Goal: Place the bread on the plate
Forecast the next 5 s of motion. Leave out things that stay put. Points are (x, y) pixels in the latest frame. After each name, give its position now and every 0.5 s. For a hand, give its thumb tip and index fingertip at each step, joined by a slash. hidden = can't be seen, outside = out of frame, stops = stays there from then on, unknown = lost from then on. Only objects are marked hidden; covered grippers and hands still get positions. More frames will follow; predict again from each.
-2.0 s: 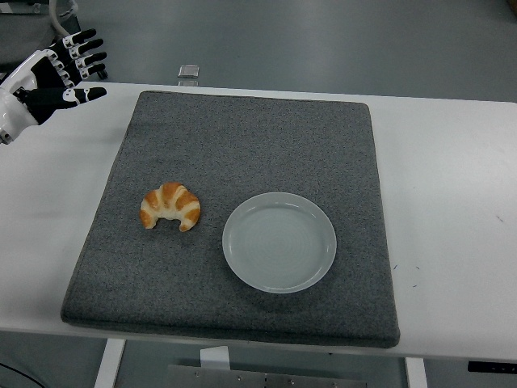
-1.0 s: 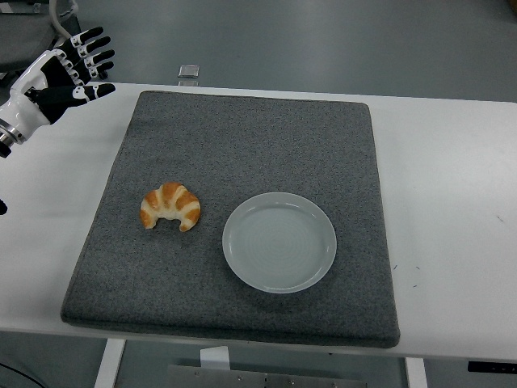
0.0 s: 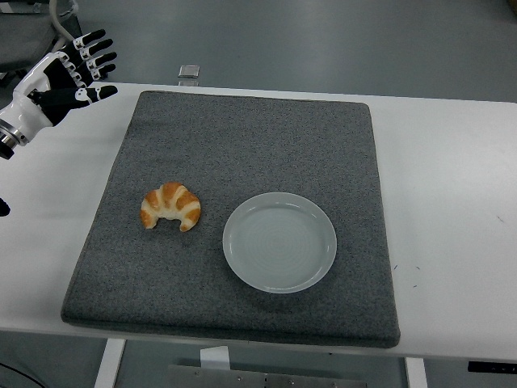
croissant: (170, 205) (170, 205) (170, 205) (170, 205) (170, 205) (171, 205) (171, 199) (167, 188) (137, 131) (184, 95) (277, 147)
black and white robot hand: (117, 90)/(105, 32) (133, 89)/(125, 27) (138, 152)/(168, 81) (137, 197)/(180, 137) (155, 217)/(200, 165) (173, 226)/(211, 177) (177, 220)/(205, 188) (174, 204)/(197, 184) (146, 148)/(169, 127) (191, 115)/(221, 95) (279, 166)/(315, 152)

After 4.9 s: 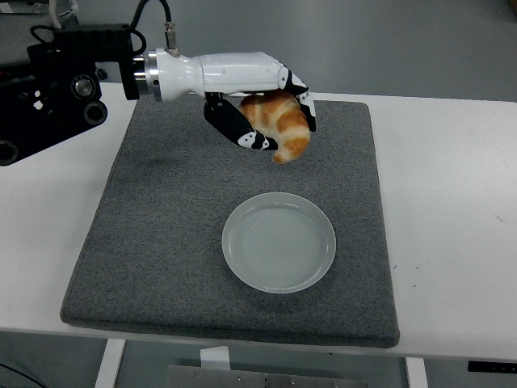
croissant: (275, 125) (284, 226) (277, 245) (279, 248) (282, 250) (280, 245) stops
black and white robot hand: (277, 146)/(314, 129) (284, 239)/(317, 233) (278, 258)/(308, 250) (281, 262)/(310, 252) (285, 264)/(324, 243) (278, 263)/(327, 223) (252, 228)/(301, 173) (246, 133)/(282, 54) (199, 35)/(201, 0) (155, 26)/(144, 0) (140, 39)/(123, 0)

